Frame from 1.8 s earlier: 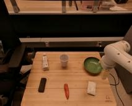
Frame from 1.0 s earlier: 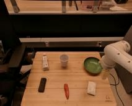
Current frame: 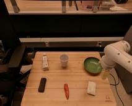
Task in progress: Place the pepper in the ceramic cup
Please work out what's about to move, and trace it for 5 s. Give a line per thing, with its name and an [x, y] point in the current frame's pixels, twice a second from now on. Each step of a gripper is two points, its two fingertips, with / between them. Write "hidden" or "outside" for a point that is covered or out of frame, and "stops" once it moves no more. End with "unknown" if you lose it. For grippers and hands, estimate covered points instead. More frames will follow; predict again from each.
robot's right gripper: [103, 77]/[99, 62] [99, 79]/[94, 64] [96, 81]/[90, 65] [93, 83]/[85, 67] [89, 84]/[80, 69] [87, 84]/[77, 70] [83, 85]/[72, 72] [79, 86]/[67, 73] [77, 87]/[65, 75] [76, 89]/[64, 77] [75, 90]/[64, 79]

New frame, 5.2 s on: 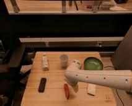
red pepper: [67, 91] [67, 91] [67, 91] [67, 92] [67, 92] [67, 93] [67, 93] [66, 94] [66, 94] [67, 93] [69, 91]
robot's right gripper: [75, 91]/[64, 80] [76, 92]/[64, 81] [76, 93]/[64, 83] [76, 94]/[64, 84] [76, 94]/[64, 84] [76, 95]/[64, 85] [76, 95]/[65, 85] [75, 94]/[65, 86] [73, 93]/[68, 88] [72, 89]/[71, 89] [74, 87]/[73, 86]

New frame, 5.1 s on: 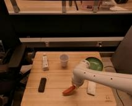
red pepper: [69, 90] [70, 85] [71, 80] [72, 76] [72, 73] [71, 69] [70, 67] [70, 69] [72, 76] stops
robot's right gripper: [75, 86]/[74, 85] [76, 81]/[75, 81] [77, 77]/[76, 76] [77, 73]/[76, 73] [77, 70]/[76, 69] [76, 67]/[75, 66] [75, 65]/[74, 64] [73, 62]/[73, 61] [73, 64]/[70, 61] [76, 66]/[67, 59] [76, 68]/[66, 60]

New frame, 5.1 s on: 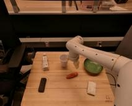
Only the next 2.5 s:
robot's right gripper: [77, 68]/[66, 60] [77, 72]/[66, 64] [78, 75]/[67, 67] [79, 77]/[68, 69] [79, 78]/[69, 70] [80, 79]/[69, 71]

